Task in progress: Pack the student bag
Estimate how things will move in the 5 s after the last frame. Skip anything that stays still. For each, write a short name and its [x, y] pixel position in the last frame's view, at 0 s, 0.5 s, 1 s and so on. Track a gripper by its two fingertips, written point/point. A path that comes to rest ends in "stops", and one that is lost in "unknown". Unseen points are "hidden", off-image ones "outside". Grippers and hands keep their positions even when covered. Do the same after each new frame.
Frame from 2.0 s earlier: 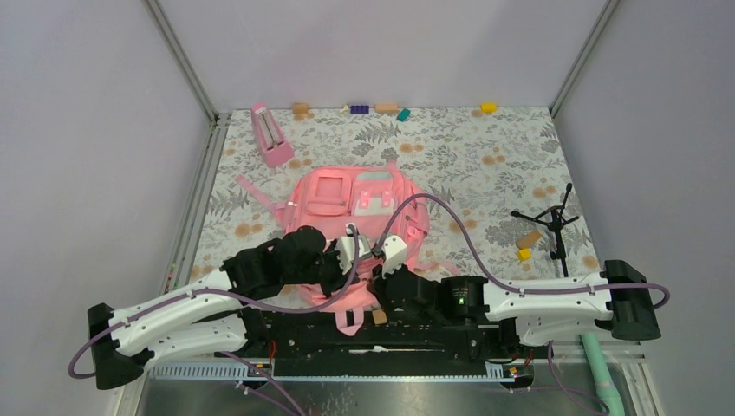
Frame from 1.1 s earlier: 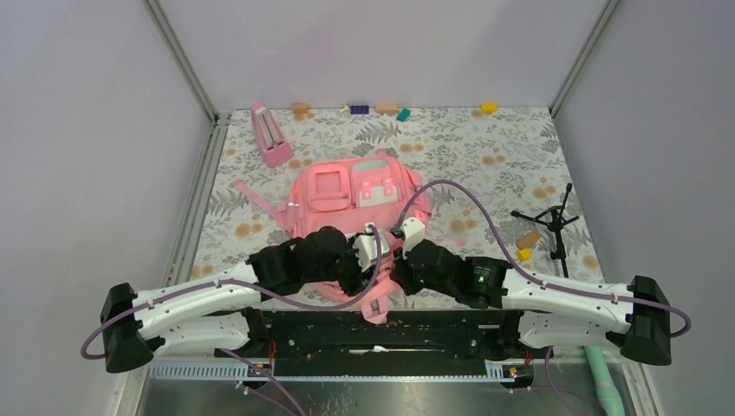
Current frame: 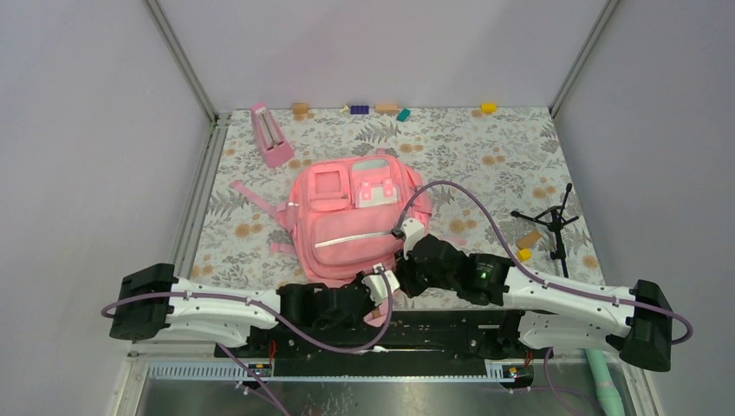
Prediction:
pink backpack: [351, 223] [354, 218] [351, 211] [346, 207] [347, 213] [347, 213] [347, 213] [348, 217] stops
robot's left gripper: [380, 289]/[382, 292] [374, 286]/[375, 288] [368, 279]/[369, 280] [326, 260]/[334, 262] [353, 218]/[387, 232] [376, 221]/[404, 242] [375, 225]/[386, 233] [370, 220]/[373, 222] [363, 225]/[366, 227] stops
robot's right gripper: [392, 280]/[392, 280] [393, 269]/[393, 269] [393, 264]/[393, 264] [399, 236]/[420, 229] [413, 222]/[434, 224] [426, 220]/[448, 223] [424, 224]/[444, 227] [418, 228]/[432, 231] [398, 236]/[411, 232] [383, 238]/[397, 230] [377, 238]/[391, 229]

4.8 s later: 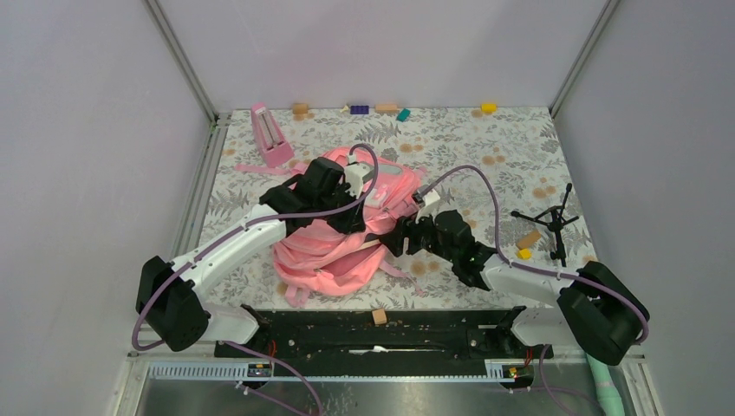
robot's left gripper: [363, 226]/[365, 228] [361, 228]/[364, 230] [361, 229]/[363, 231] [367, 239]/[370, 241] [375, 241]/[378, 242] [369, 225]/[388, 244] [354, 255]/[369, 277] [352, 253]/[367, 273] [358, 262]/[359, 264] [368, 265]/[369, 266] [402, 252]/[403, 253]
robot's right gripper: [380, 237]/[395, 228] [381, 241]/[389, 236] [386, 242]/[386, 242] [384, 254]/[384, 254] [380, 258]/[380, 258] [393, 254]/[393, 254] [398, 252]/[398, 252] [398, 253]/[398, 253] [397, 256]/[397, 256] [381, 268]/[381, 268] [404, 263]/[404, 263]

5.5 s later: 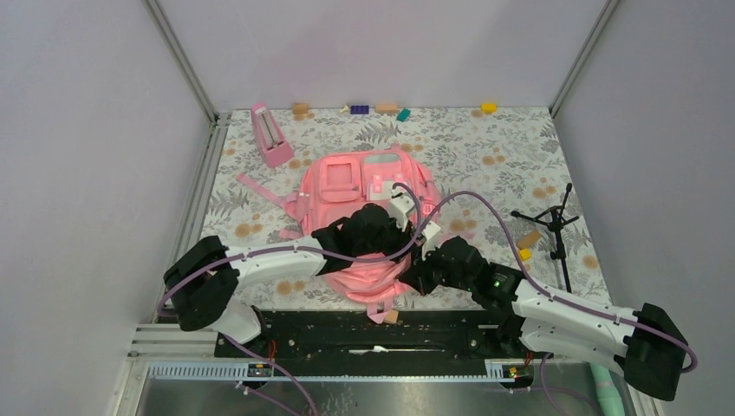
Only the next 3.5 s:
pink backpack: [366, 225] [366, 225] [366, 225] [366, 225] [366, 225] [365, 205] [365, 194] [365, 192]
robot's left gripper: [416, 244]/[417, 245] [398, 224]/[416, 244] [377, 269]/[391, 292] [377, 277]/[379, 279] [379, 275]/[380, 276] [380, 248]/[381, 248] [371, 216]/[397, 235] [282, 189]/[319, 194]
robot's right gripper: [399, 277]/[399, 277] [403, 274]/[403, 274] [403, 274]/[403, 274] [401, 279]/[401, 279] [397, 280]/[398, 279] [419, 249]/[445, 242] [445, 238]/[476, 237] [489, 218]/[525, 218]

